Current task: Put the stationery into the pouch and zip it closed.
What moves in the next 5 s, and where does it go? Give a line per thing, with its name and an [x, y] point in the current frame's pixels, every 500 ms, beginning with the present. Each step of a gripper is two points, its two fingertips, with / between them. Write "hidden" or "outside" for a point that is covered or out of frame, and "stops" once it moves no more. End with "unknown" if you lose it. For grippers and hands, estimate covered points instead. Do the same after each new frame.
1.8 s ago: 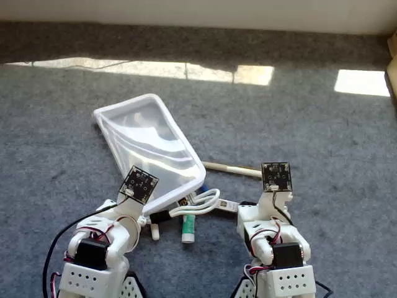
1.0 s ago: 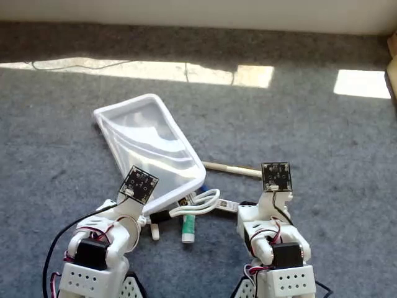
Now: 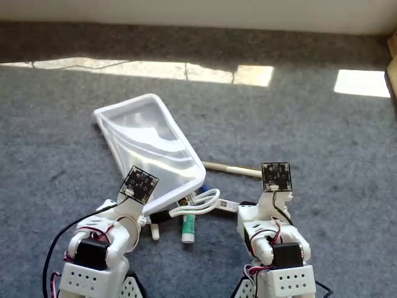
right gripper: [261, 201]/[267, 200] [261, 201]/[267, 200] [260, 196]/[269, 195] [259, 191]/[270, 190] [249, 190]/[268, 183] [234, 190]/[262, 174] [217, 197]/[249, 172] [206, 208]/[231, 180] [200, 215]/[218, 187] [198, 216]/[211, 191] [197, 215]/[206, 194]

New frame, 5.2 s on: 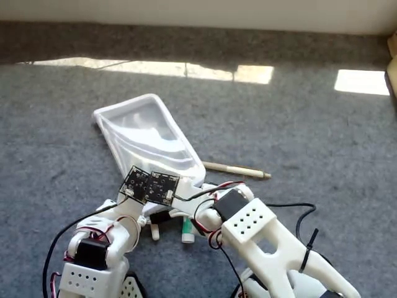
left gripper: [127, 202]/[132, 205] [127, 202]/[132, 205] [127, 202]/[132, 205] [127, 202]/[132, 205] [127, 202]/[132, 205] [127, 202]/[132, 205] [114, 201]/[119, 202] [94, 200]/[99, 200] [92, 200]/[98, 200] [78, 202]/[93, 201] [77, 202]/[109, 199]
right gripper: [196, 214]/[204, 195] [197, 210]/[200, 204] [195, 208]/[198, 202] [203, 196]/[208, 191] [213, 195]/[218, 190] [217, 202]/[222, 197] [224, 208]/[235, 197] [222, 208]/[243, 187] [198, 213]/[220, 189] [189, 217]/[207, 191] [190, 219]/[206, 195]

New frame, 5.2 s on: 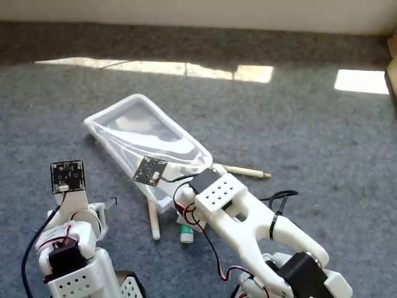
translucent white zipper pouch: [148, 150] [148, 150] [148, 150] [148, 150] [148, 150] [148, 143] [144, 128] [142, 125] [140, 127] [138, 126] [131, 124]
left gripper: [76, 202]/[116, 198] [76, 202]/[116, 198] [76, 202]/[116, 198] [76, 202]/[116, 197] [75, 201]/[115, 196] [74, 188]/[118, 179] [73, 174]/[124, 165] [91, 169]/[141, 165] [98, 166]/[147, 165] [103, 165]/[143, 165] [107, 162]/[125, 162]
right gripper: [190, 220]/[205, 196] [192, 218]/[204, 199] [194, 215]/[202, 202] [194, 213]/[200, 203] [193, 212]/[199, 203] [174, 189]/[181, 181] [163, 158]/[171, 150] [157, 155]/[165, 148] [149, 162]/[157, 154] [150, 166]/[158, 158] [153, 168]/[161, 161]

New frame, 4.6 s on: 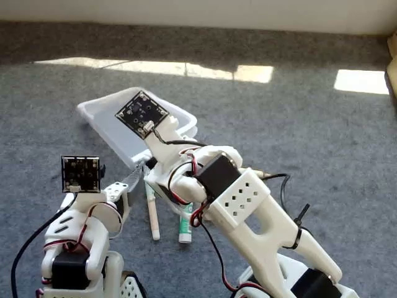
translucent white zipper pouch: [138, 126] [129, 123] [138, 127] [144, 130] [150, 132] [151, 137] [147, 142] [143, 147] [136, 146] [129, 142] [109, 143]
left gripper: [104, 165]/[142, 165] [107, 161]/[121, 161] [103, 161]/[111, 160] [98, 161]/[104, 161] [94, 161]/[114, 162] [92, 163]/[118, 164] [93, 165]/[111, 165] [93, 167]/[104, 167] [88, 159]/[95, 159] [79, 148]/[85, 147] [60, 148]/[66, 146]
right gripper: [150, 166]/[158, 159] [153, 169]/[161, 161] [176, 154]/[184, 146] [194, 148]/[201, 140] [197, 154]/[205, 146] [196, 160]/[207, 150] [195, 165]/[214, 150] [194, 169]/[221, 150] [201, 164]/[232, 145] [209, 156]/[240, 138] [206, 156]/[235, 139]

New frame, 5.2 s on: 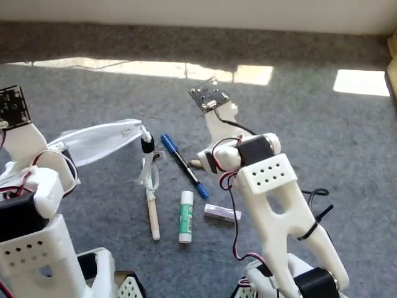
translucent white zipper pouch: [96, 143] [89, 145] [89, 145] [89, 145] [89, 145] [91, 143] [105, 135] [122, 130] [135, 116] [139, 110] [139, 110]
blue and black marker: [185, 166] [185, 166] [185, 166] [185, 166] [185, 166] [194, 169] [211, 155] [220, 152] [221, 150] [220, 147] [194, 118]
left gripper: [50, 150]/[55, 147] [43, 152]/[49, 149] [43, 152]/[49, 149] [43, 152]/[49, 149] [43, 152]/[49, 149] [46, 151]/[51, 148] [57, 144]/[62, 141] [73, 133]/[78, 131] [88, 122]/[93, 120] [92, 115]/[97, 114] [92, 115]/[97, 114]
right gripper: [203, 156]/[232, 140] [175, 156]/[202, 138] [166, 154]/[191, 135] [164, 152]/[187, 136] [167, 149]/[177, 142] [177, 142]/[185, 137] [197, 125]/[207, 121] [206, 120]/[215, 116] [207, 117]/[217, 114] [207, 114]/[218, 110] [183, 84]/[197, 79]

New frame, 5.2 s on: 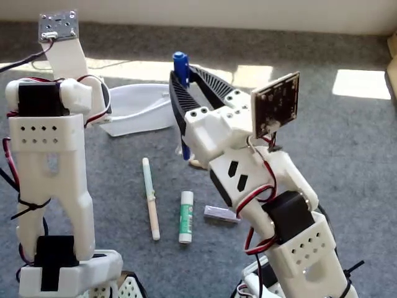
translucent white zipper pouch: [139, 110] [139, 110] [139, 110] [139, 111] [140, 111] [140, 111] [131, 110] [114, 107] [109, 107] [106, 107] [97, 106]
blue and black marker: [184, 107] [159, 73] [149, 67] [146, 83] [139, 111] [140, 116] hidden hidden hidden hidden hidden
left gripper: [92, 115]/[97, 114] [92, 115]/[97, 114] [92, 115]/[97, 114] [92, 115]/[97, 114] [92, 115]/[97, 114] [92, 115]/[97, 114] [84, 116]/[89, 114] [68, 117]/[73, 115] [63, 117]/[68, 115] [61, 118]/[66, 115] [53, 119]/[59, 115]
right gripper: [173, 73]/[189, 67] [153, 44]/[171, 39] [143, 40]/[160, 35] [138, 60]/[154, 55] [127, 98]/[141, 90] [131, 113]/[147, 102] [141, 128]/[159, 112] [144, 156]/[164, 141] [136, 180]/[159, 165] [138, 185]/[163, 170] [140, 188]/[163, 174]

